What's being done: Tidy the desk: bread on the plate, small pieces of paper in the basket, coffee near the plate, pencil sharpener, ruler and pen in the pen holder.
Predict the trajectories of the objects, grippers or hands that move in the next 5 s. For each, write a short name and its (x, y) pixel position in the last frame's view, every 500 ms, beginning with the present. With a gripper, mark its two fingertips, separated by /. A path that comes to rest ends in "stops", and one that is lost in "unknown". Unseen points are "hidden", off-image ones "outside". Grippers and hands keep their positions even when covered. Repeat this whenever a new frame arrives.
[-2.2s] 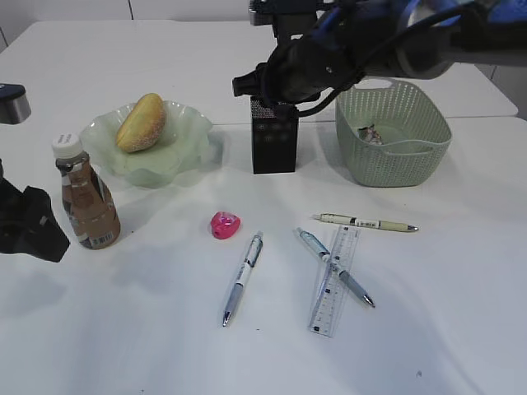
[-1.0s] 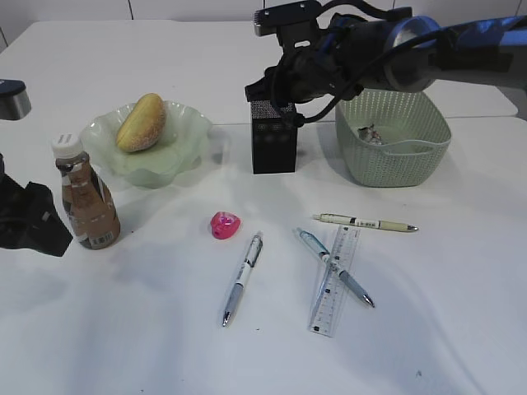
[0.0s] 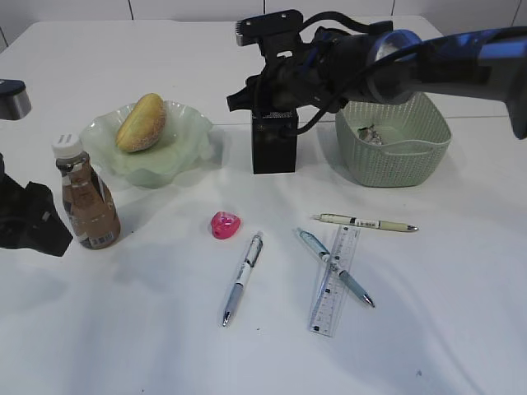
robot's left gripper: (17, 239)/(61, 247) (17, 239)/(61, 247) (17, 239)/(61, 247) (17, 239)/(61, 247) (17, 239)/(61, 247) (17, 239)/(61, 247) (17, 239)/(61, 247) (17, 239)/(61, 247) (43, 237)/(84, 250) (81, 220)/(120, 235) (91, 217)/(130, 230)
robot's right gripper: (255, 100)/(275, 95) (255, 104)/(275, 97) (257, 105)/(277, 98) (261, 109)/(280, 101) (261, 108)/(281, 101) (260, 109)/(281, 100) (258, 108)/(284, 97) (284, 44)/(316, 36) outside outside (409, 48)/(455, 34)

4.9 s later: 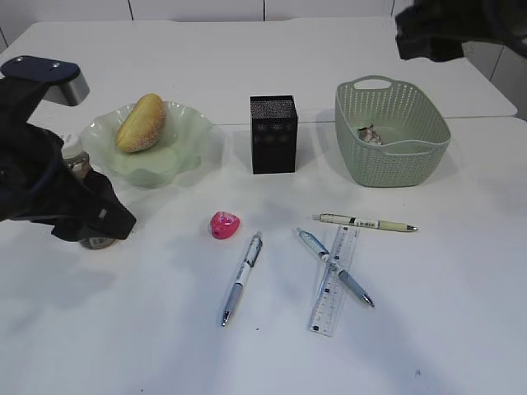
pink pencil sharpener: (225, 225) (225, 225) (225, 225) (225, 225) (225, 225) (225, 225) (225, 225) (224, 225) (230, 203) (246, 148) (260, 110)
robot's left gripper: (88, 213)/(127, 227) (117, 195)/(154, 207) (181, 197)/(216, 207) (198, 208)/(231, 220) (205, 218)/(236, 231) (207, 225)/(238, 237) (213, 221)/(243, 233) (218, 224)/(237, 231) (218, 212)/(237, 220) (241, 140)/(260, 145) (258, 101)/(278, 105)
robot's right gripper: (399, 44)/(445, 30) (441, 72)/(489, 56) (470, 112)/(518, 93) (474, 110)/(521, 90) (474, 111)/(521, 91) (474, 111)/(521, 91) (474, 111)/(521, 91) (474, 111)/(521, 91) (473, 111)/(521, 90) (472, 108)/(520, 88) (469, 104)/(517, 84)

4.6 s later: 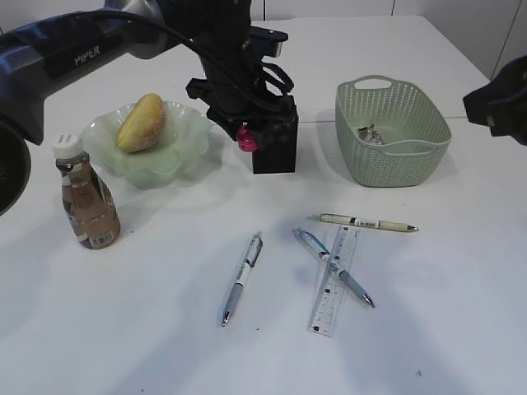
pink pencil sharpener: (249, 137) (263, 103) (272, 75) (263, 66) (274, 84) (272, 93) (272, 97) (272, 97) (271, 99) (271, 104) (267, 100)
robot's left gripper: (244, 133)/(263, 139) (260, 92)/(280, 96) (266, 65)/(286, 69) (262, 59)/(281, 59) (269, 77)/(288, 77) (269, 89)/(287, 89) (270, 91)/(287, 92) (270, 91)/(287, 92) (270, 93)/(288, 93) (270, 98)/(288, 98) (263, 102)/(280, 102)

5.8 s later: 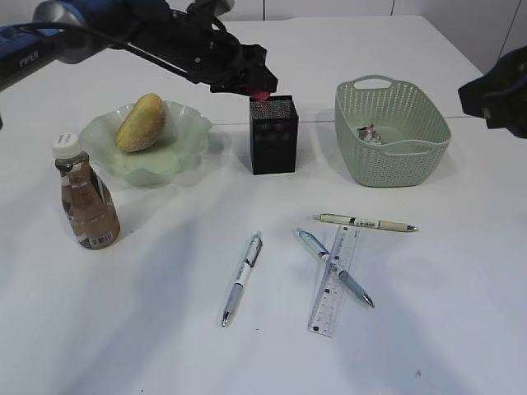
pink pencil sharpener: (260, 91) (264, 93) (268, 95) (267, 94) (267, 95) (269, 101) hidden hidden hidden hidden hidden
robot's left gripper: (261, 86)/(276, 82) (262, 72)/(276, 67) (272, 84)/(284, 79) (268, 88)/(281, 83) (268, 88)/(280, 84) (266, 93)/(281, 88) (261, 99)/(276, 98) (242, 86)/(258, 90) (199, 88)/(216, 91) (200, 55)/(217, 54) (156, 82)/(176, 86)
robot's right gripper: (466, 98)/(514, 78) (466, 98)/(513, 77) (465, 97)/(512, 77) (464, 95)/(511, 75) (464, 95)/(511, 75) (464, 95)/(511, 75) (463, 95)/(511, 75) (463, 95)/(510, 75) (462, 95)/(510, 75) (462, 97)/(510, 77) (461, 118)/(508, 98)

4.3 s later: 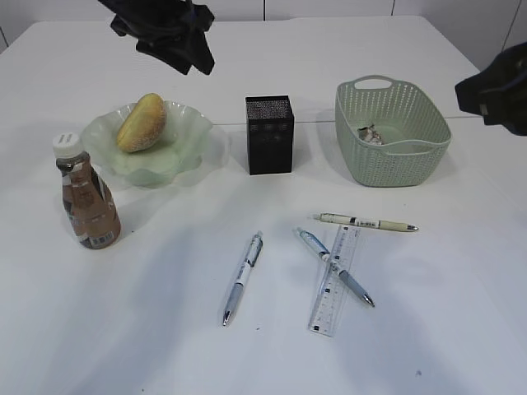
robot's left gripper: (194, 64)/(211, 63) (180, 70)/(199, 73) (114, 98)/(135, 103) (65, 160)/(87, 167) (55, 176)/(77, 183) (56, 176)/(78, 184) (60, 177)/(81, 184) stops
robot's right gripper: (462, 95)/(510, 75) (460, 114)/(506, 94) (447, 140)/(492, 121) (440, 154)/(490, 153) (399, 208)/(444, 213) (355, 233)/(393, 247) (340, 212)/(375, 221) (337, 231)/(371, 239) (332, 237)/(366, 245) stops

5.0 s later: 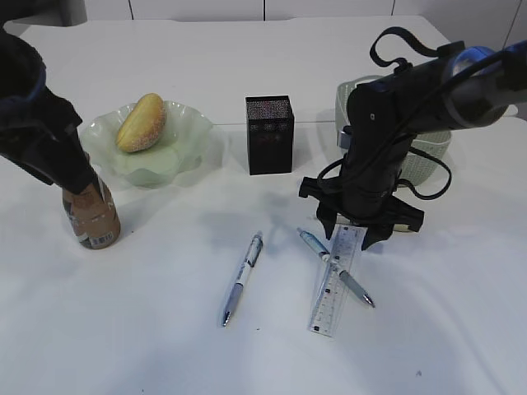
clear plastic ruler: (337, 281) (335, 281) (335, 281) (335, 281) (335, 281) (334, 280) (333, 280) (333, 280) (332, 269) (327, 241) (316, 180)
robot's right gripper: (331, 236)/(363, 246) (330, 241)/(361, 251) (329, 242)/(361, 252) (330, 242)/(361, 252) (329, 242)/(360, 251) (333, 243)/(356, 250) (334, 243)/(356, 250) (334, 243)/(356, 250) (333, 241)/(355, 248) (329, 216)/(351, 221) (308, 143)/(330, 148)

